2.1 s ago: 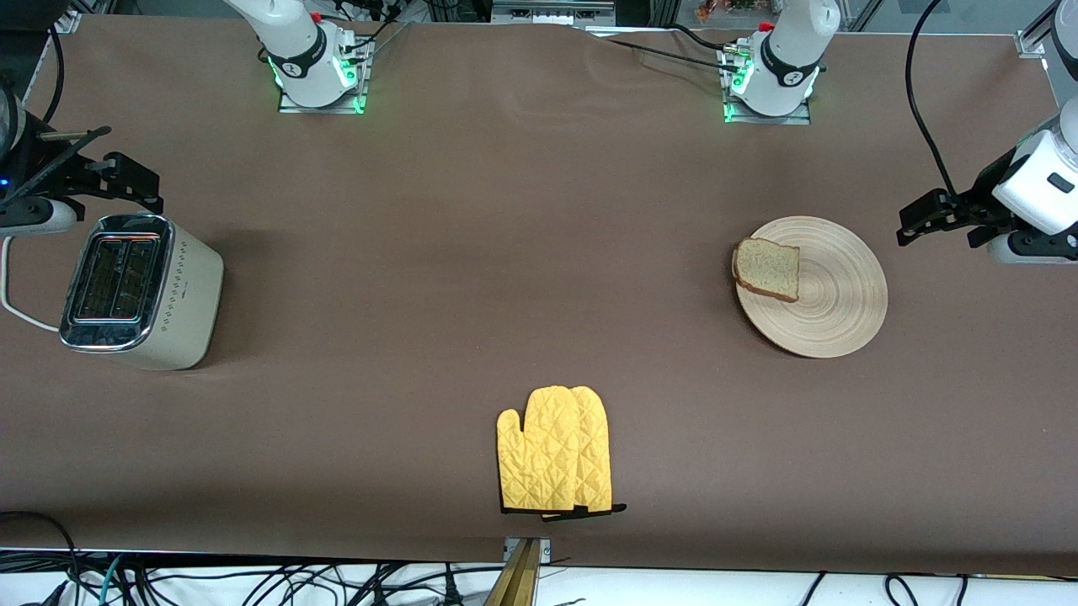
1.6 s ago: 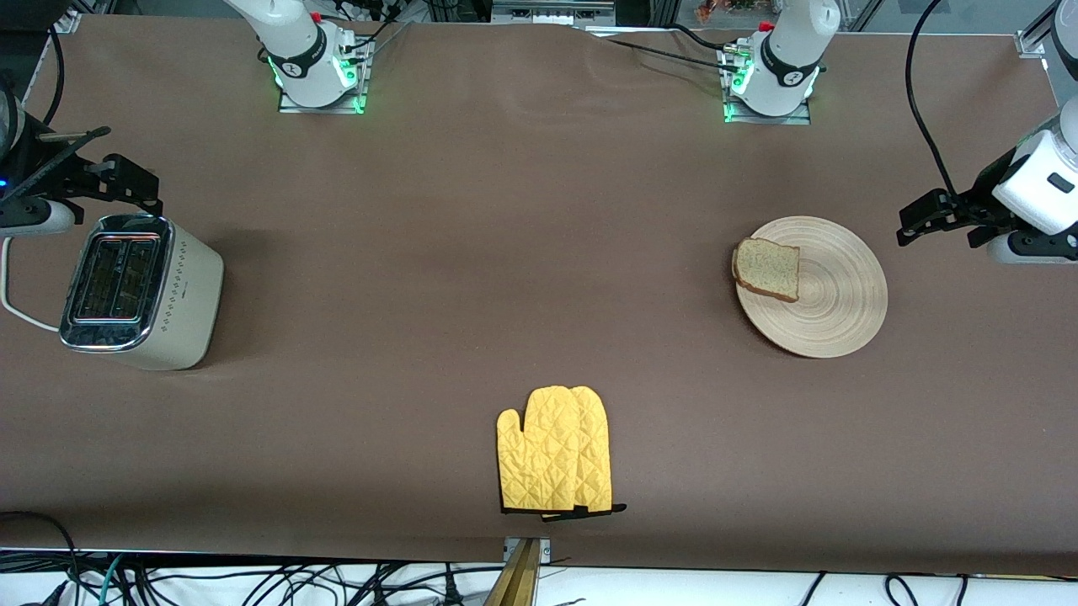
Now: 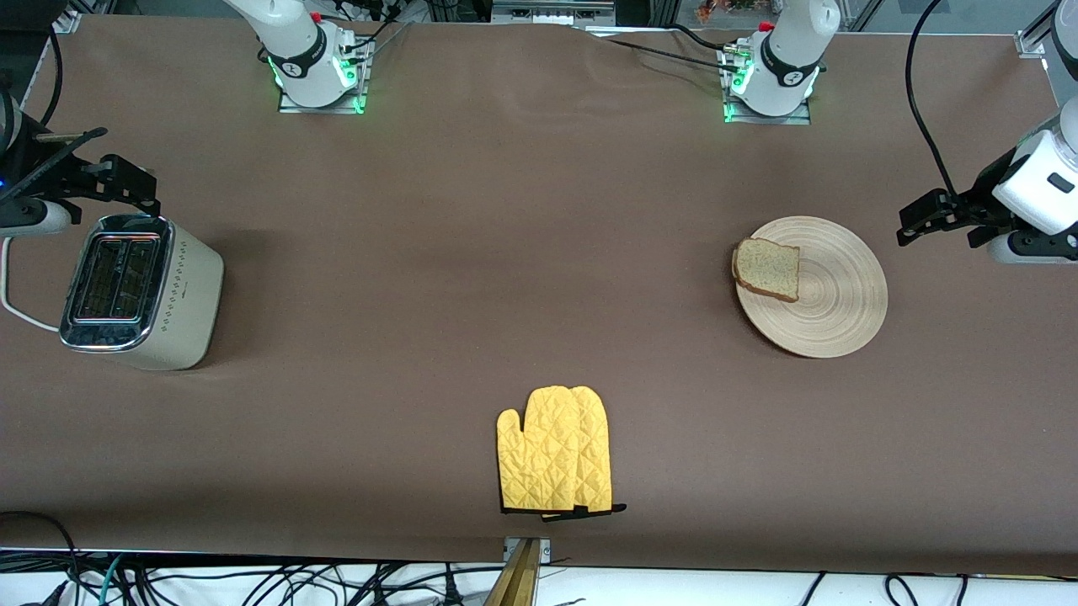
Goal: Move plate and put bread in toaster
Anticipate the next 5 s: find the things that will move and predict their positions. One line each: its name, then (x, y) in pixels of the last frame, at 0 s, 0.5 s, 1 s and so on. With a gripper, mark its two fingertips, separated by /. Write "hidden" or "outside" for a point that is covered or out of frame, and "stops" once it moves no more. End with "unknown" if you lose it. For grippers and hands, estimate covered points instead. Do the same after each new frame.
round wooden plate: (812, 286) (812, 286) (812, 286) (812, 286) (812, 286) (812, 286) (812, 286) (812, 286) (812, 286) (802, 288) (790, 289)
slice of bread: (766, 269) (766, 269) (766, 269) (766, 269) (766, 269) (766, 269) (766, 269) (766, 269) (766, 269) (757, 271) (745, 272)
robot's left gripper: (902, 239)/(967, 240) (902, 239)/(967, 240) (902, 240)/(966, 241) (903, 241)/(967, 241) (906, 242)/(970, 242) (937, 256)/(992, 257) (955, 274)/(985, 281) (893, 291)/(902, 303) (872, 287)/(879, 299) (854, 286)/(855, 288) (851, 290)/(851, 292)

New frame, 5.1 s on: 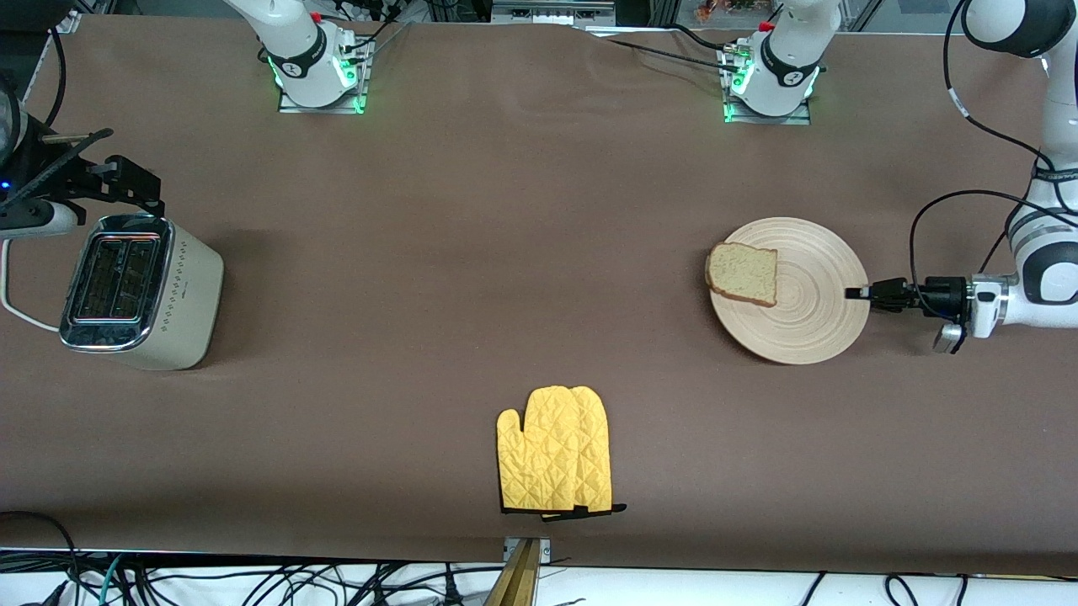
round wooden plate: (788, 290) (697, 296) (591, 303) (554, 306) stops
slice of bread: (743, 273) (655, 274) (554, 281) (519, 288) stops
robot's left gripper: (846, 294)/(846, 295) (750, 309)/(750, 311) (641, 312)/(642, 314) (613, 312)/(615, 313) (651, 314)/(665, 328) (732, 306)/(763, 332) (821, 284)/(875, 306) (903, 240)/(970, 253) (884, 224)/(949, 237) stops
robot's right gripper: (87, 218)/(159, 212) (88, 219)/(160, 212) (88, 219)/(160, 212) (88, 219)/(160, 212) (99, 220)/(170, 212) (186, 241)/(249, 227) (339, 290)/(395, 280) (415, 320)/(463, 319) (445, 305)/(489, 310) (440, 290)/(482, 301) (456, 278)/(494, 289)

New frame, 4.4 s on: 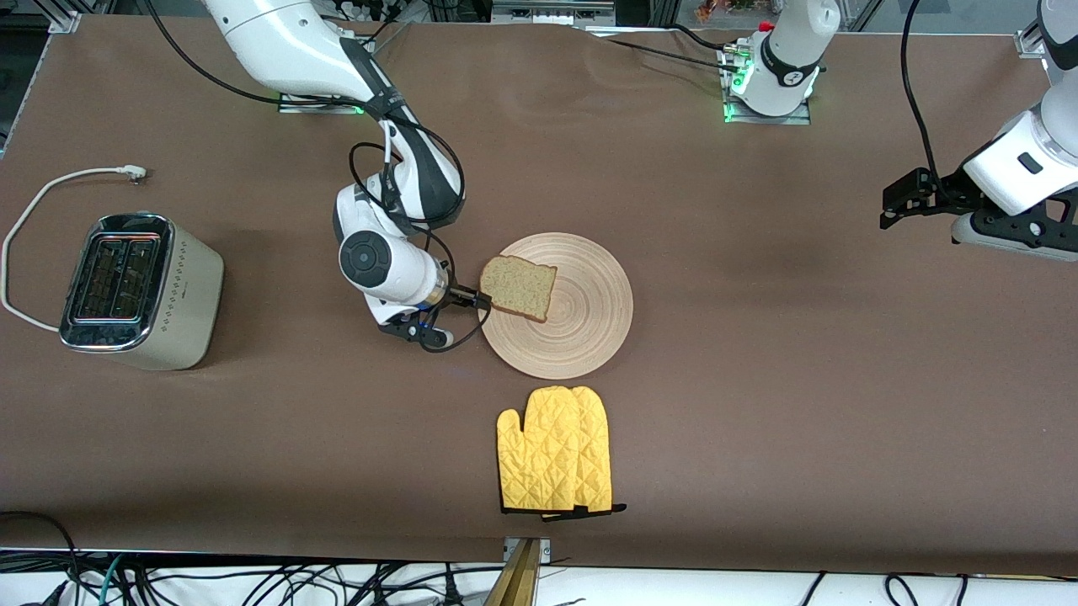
slice of bread: (519, 288) (519, 288) (519, 288) (519, 289) (519, 289) (503, 292) (448, 294) (345, 293) (259, 284) (174, 276) (88, 268)
robot's right gripper: (439, 293)/(481, 303) (453, 280)/(493, 291) (466, 274)/(496, 282) (475, 275)/(494, 280) (484, 278)/(486, 278) (480, 278)/(481, 278) (424, 278)/(426, 278) (304, 282)/(306, 282) (136, 290)/(139, 289) (8, 267)/(11, 267) (29, 255)/(33, 255)

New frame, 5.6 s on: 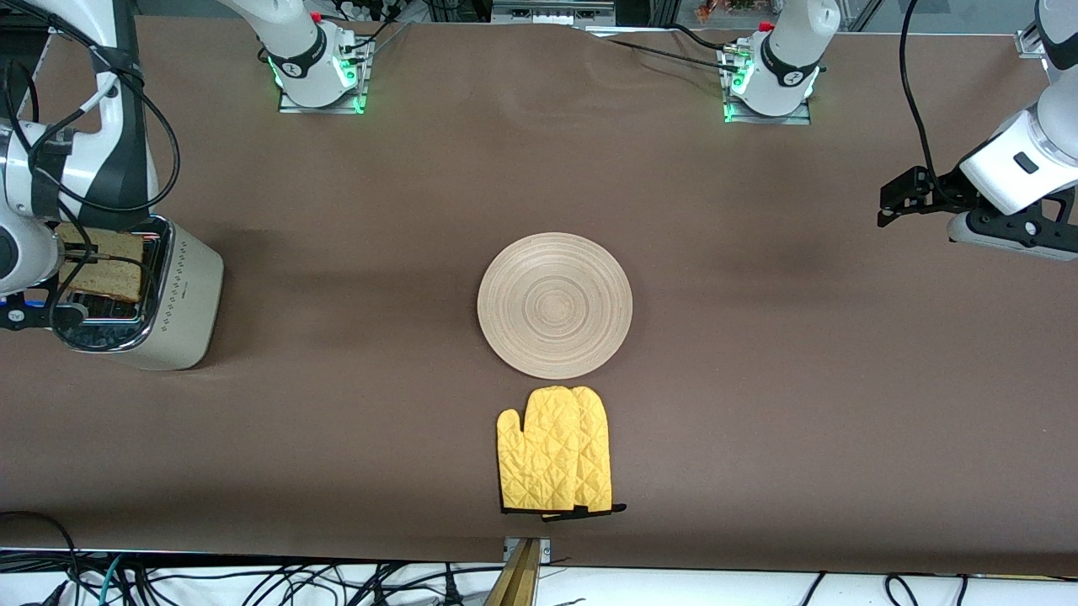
slice of bread: (101, 266) (92, 263) (99, 269) (107, 275) (113, 280) stops
robot's right gripper: (46, 250)/(49, 250) (31, 246)/(35, 246) (37, 246)/(41, 246) (49, 261)/(52, 262) (57, 272)/(61, 272) (56, 276)/(59, 276) (57, 277)/(60, 278) (96, 281)/(134, 284) (142, 255)/(210, 257) (140, 207)/(207, 204) (131, 205)/(199, 201)

